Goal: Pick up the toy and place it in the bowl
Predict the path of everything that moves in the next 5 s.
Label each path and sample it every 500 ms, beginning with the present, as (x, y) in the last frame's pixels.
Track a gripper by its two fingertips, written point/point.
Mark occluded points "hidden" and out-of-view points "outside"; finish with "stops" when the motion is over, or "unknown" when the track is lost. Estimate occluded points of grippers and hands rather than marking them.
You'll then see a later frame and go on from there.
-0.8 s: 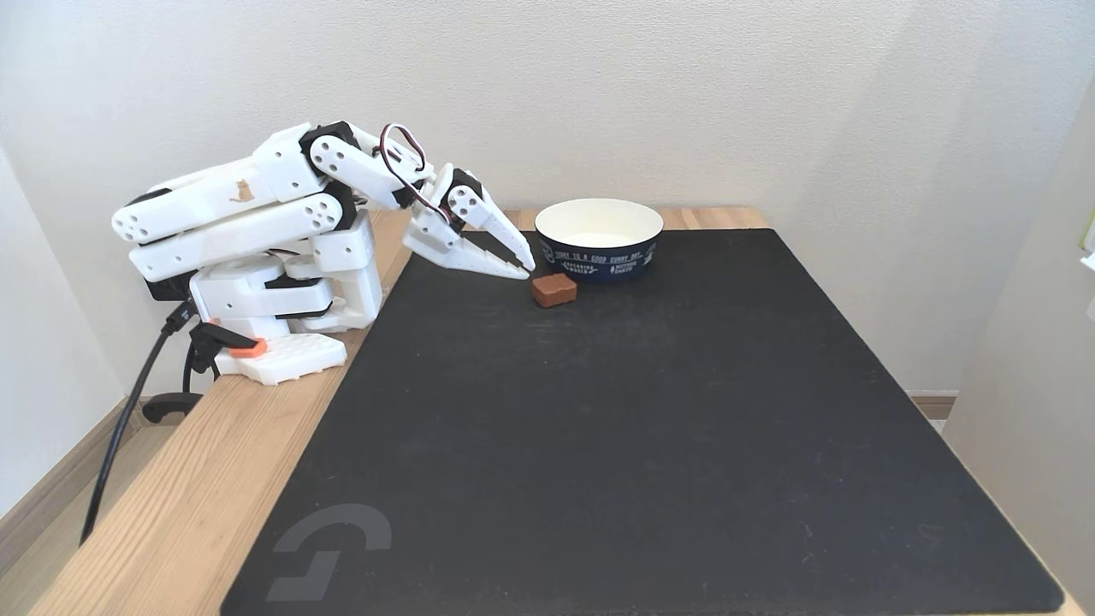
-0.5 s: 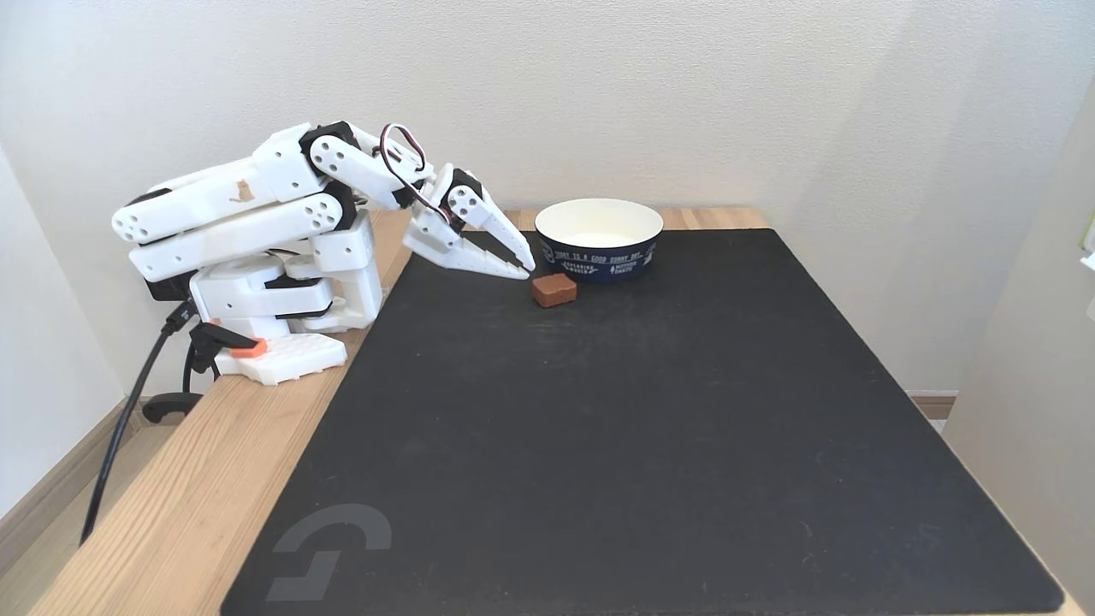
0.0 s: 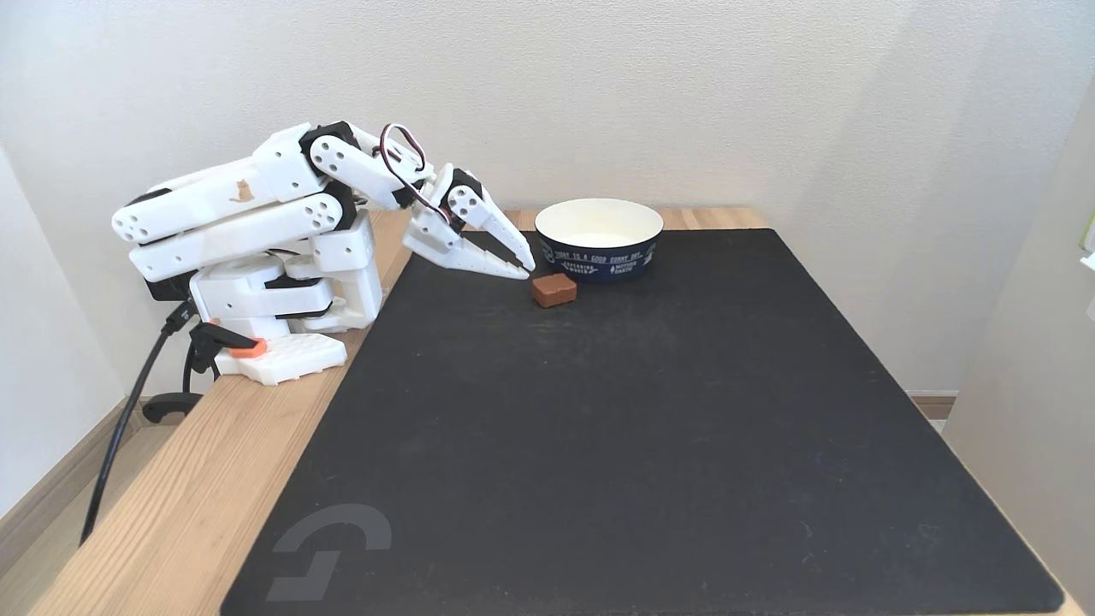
white robot gripper: (527, 275)/(532, 269) (527, 275)/(532, 269) (527, 275)/(532, 269) (527, 275)/(532, 269) (522, 279)/(553, 228) (513, 283)/(571, 207) (500, 278)/(583, 244) (509, 288)/(590, 264) (515, 299)/(591, 278) (517, 306)/(591, 286) (526, 302)/(590, 285)

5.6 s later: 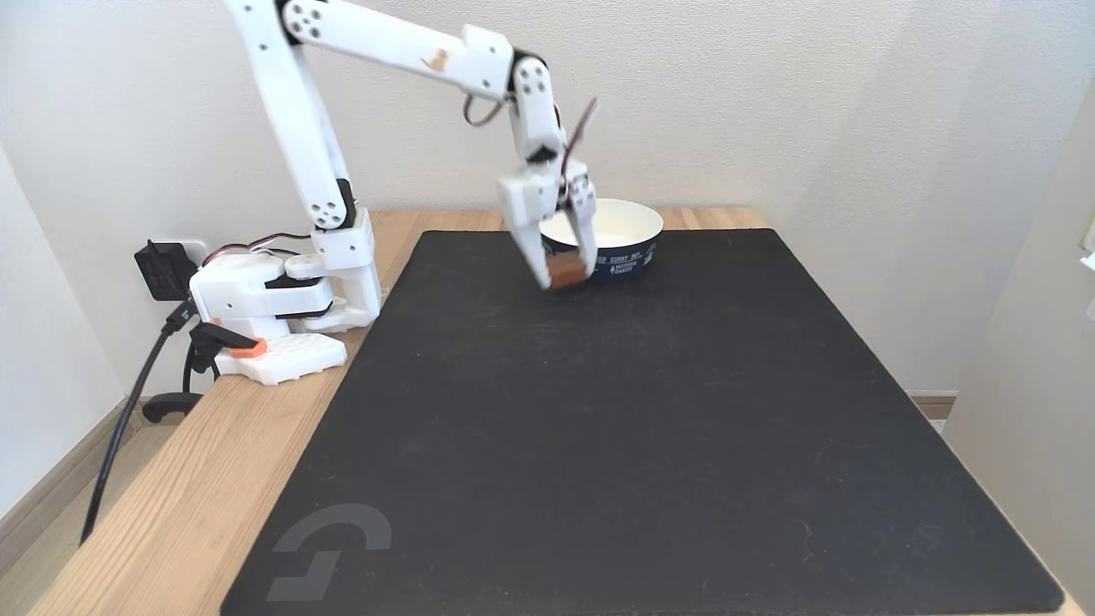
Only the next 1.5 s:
small brown block: (566, 269) (584, 257) (602, 245) (613, 238)
white robot gripper: (546, 286)/(589, 272) (558, 258)/(587, 246) (569, 230)/(585, 219) (577, 214)/(583, 204)

